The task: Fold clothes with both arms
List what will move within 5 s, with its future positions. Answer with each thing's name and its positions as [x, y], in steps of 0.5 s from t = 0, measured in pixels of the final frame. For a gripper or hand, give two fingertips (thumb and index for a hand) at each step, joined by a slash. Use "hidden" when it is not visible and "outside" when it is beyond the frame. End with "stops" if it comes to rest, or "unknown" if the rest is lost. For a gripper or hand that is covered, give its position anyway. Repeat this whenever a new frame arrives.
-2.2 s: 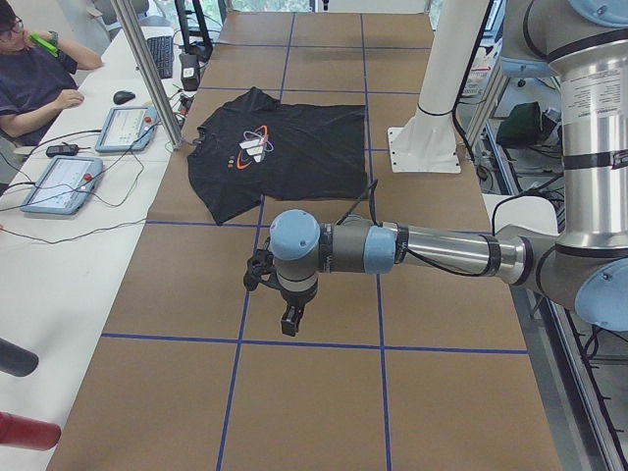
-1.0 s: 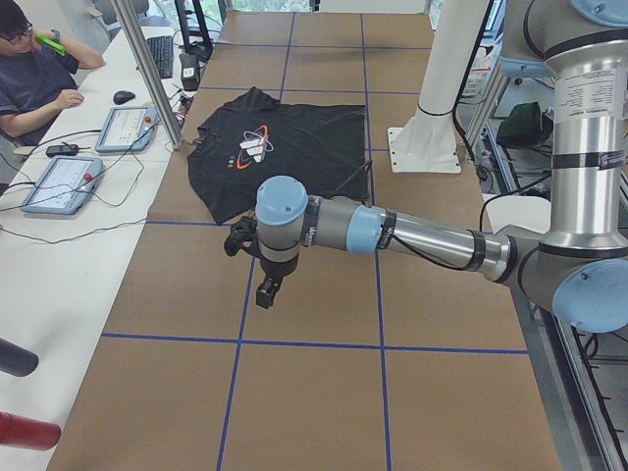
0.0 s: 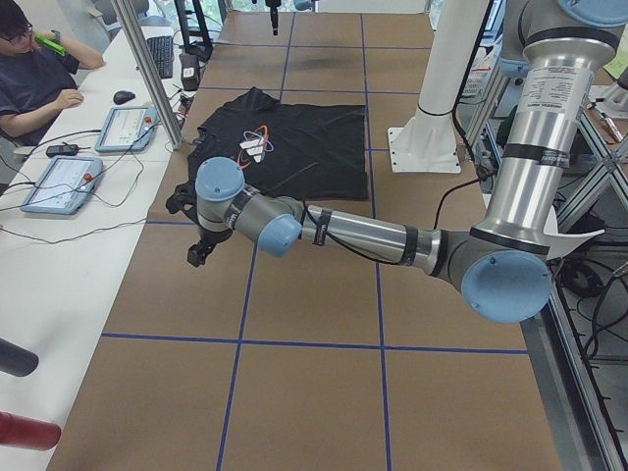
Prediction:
robot's left gripper: [202, 262]/[227, 237] [201, 254]/[221, 229] [204, 250]/[224, 226] stops
robot's right gripper: [278, 33]/[276, 25] [258, 55]/[260, 48] [251, 77]/[255, 70] [248, 87]/[252, 80] [251, 92]/[254, 85] [252, 92]/[254, 88] [252, 91]/[252, 90] [248, 90]/[248, 90] [239, 96]/[239, 96] [236, 106]/[236, 105] [240, 117]/[240, 116]

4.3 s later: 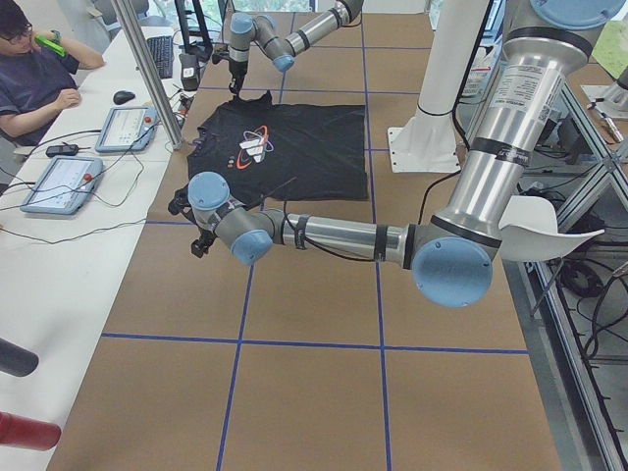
green-handled grabber tool: [50, 45] [49, 45] [49, 45] [50, 42] [57, 28] [63, 15] [63, 10] [61, 12] [60, 14] [58, 18] [58, 21]
hand on the left: [35, 38]/[32, 44] [35, 38]/[32, 44] [35, 38]/[32, 44] [35, 36]/[32, 41] [37, 28]/[37, 27] [40, 19]/[41, 14] [35, 18]/[38, 10] [30, 18]/[34, 10] [29, 18]/[33, 10] [28, 21]/[32, 13] [27, 22]/[31, 15]
robot's left gripper: [206, 250]/[225, 226] [206, 251]/[226, 227] [206, 250]/[225, 226] [206, 240]/[226, 217] [207, 223]/[225, 202] [202, 219]/[214, 198] [204, 220]/[216, 199] [205, 223]/[215, 207] [208, 225]/[216, 212] [212, 223]/[218, 213] [215, 219]/[215, 217]
robot's right gripper: [236, 101]/[236, 101] [237, 112]/[238, 112] [242, 120]/[242, 119] [240, 118]/[240, 118] [238, 109]/[243, 99] [239, 93]/[243, 81] [254, 65]/[255, 55] [260, 57]/[259, 47] stops

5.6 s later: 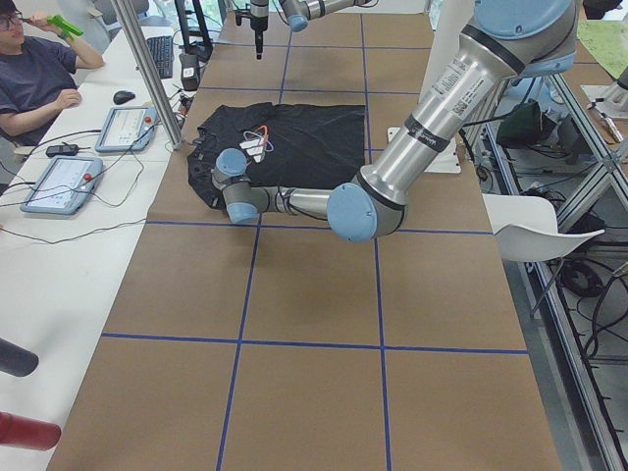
green-handled grabber tool: [59, 25] [60, 16] [61, 13] [61, 13] [61, 13] [58, 21] [56, 30] [55, 34] stops
robot's left gripper: [216, 199]/[216, 198] [227, 164]/[227, 163] [233, 148]/[233, 148] [234, 149]/[234, 143] [240, 148]/[241, 128] [259, 161]/[262, 139] [296, 178]/[299, 155] [340, 182]/[341, 159] [354, 193]/[354, 171] [358, 199]/[358, 179] [359, 196]/[359, 185]
robot's right gripper: [259, 59]/[259, 49] [259, 60]/[259, 49] [260, 60]/[259, 50] [260, 60]/[259, 50] [261, 61]/[261, 51] [283, 69]/[286, 60] [320, 74]/[323, 65] [346, 80]/[349, 70] stops

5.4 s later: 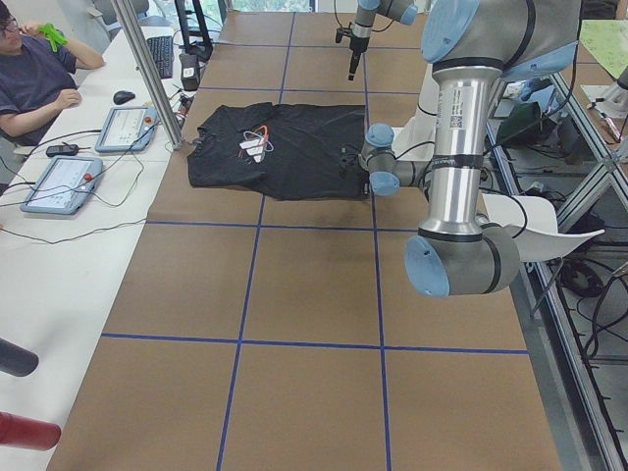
green-handled grabber tool: [51, 35] [42, 51] [35, 66] [37, 70] [44, 67] [49, 65] [47, 65] [46, 64] [44, 63] [41, 61] [37, 59]
hand on the left: [23, 31]/[27, 28] [25, 43]/[23, 39] [27, 54]/[20, 48] stops
robot's left gripper: [360, 196]/[359, 186] [361, 200]/[361, 190] [362, 201]/[362, 190] [363, 200]/[363, 190] [365, 200]/[365, 191] [366, 197]/[366, 192] [366, 192]/[366, 192] [367, 187]/[367, 187] [367, 183]/[367, 183] stops
robot's right gripper: [350, 80]/[353, 71] [350, 80]/[353, 71] [350, 80]/[353, 71] [350, 80]/[353, 71] [350, 80]/[353, 71] [350, 80]/[353, 71] [350, 81]/[353, 71] [350, 85]/[353, 75] [353, 96]/[357, 87] [359, 107]/[362, 99] [360, 111]/[362, 106]

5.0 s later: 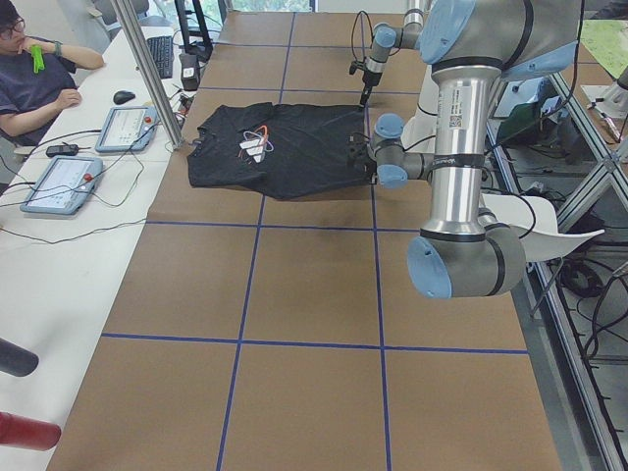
black printed T-shirt: [280, 148] [280, 148] [280, 148] [280, 148] [280, 147] [289, 146] [300, 144] [311, 144] [317, 143] [307, 143] [296, 143]
robot's left gripper: [367, 179]/[367, 179] [368, 179]/[368, 179] [368, 179]/[368, 179] [368, 179]/[368, 179] [368, 177]/[368, 177] [376, 169]/[376, 169] [406, 163]/[406, 163] [416, 152]/[416, 152] [383, 148]/[383, 148] [338, 146]/[338, 146] [307, 137]/[307, 137]
robot's right gripper: [360, 111]/[362, 106] [363, 109]/[365, 105] [365, 110]/[367, 106] [365, 108]/[366, 106] [366, 107]/[366, 107] [373, 98]/[373, 98] [395, 81]/[395, 81] [399, 67]/[399, 67] [370, 66]/[370, 66] [337, 69]/[337, 69] [316, 63]/[316, 63]

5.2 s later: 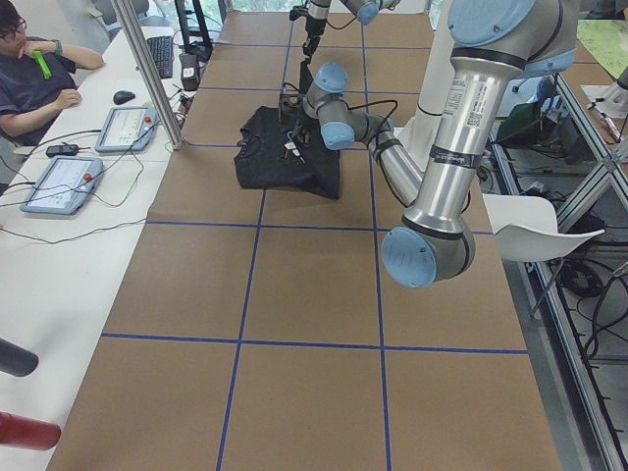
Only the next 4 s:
robot's left gripper: [298, 138]/[298, 137] [281, 149]/[281, 149] [263, 163]/[263, 163] [251, 177]/[251, 177] [247, 180]/[247, 180] [246, 181]/[246, 181] [244, 182]/[244, 182] [239, 184]/[243, 168] [261, 184]/[268, 163]
robot's right gripper: [308, 64]/[308, 64] [293, 73]/[293, 73] [282, 84]/[282, 84] [276, 88]/[276, 88] [276, 90]/[276, 90] [275, 92]/[275, 92] [274, 93]/[275, 92] [265, 92]/[270, 83] [269, 85]/[273, 74]

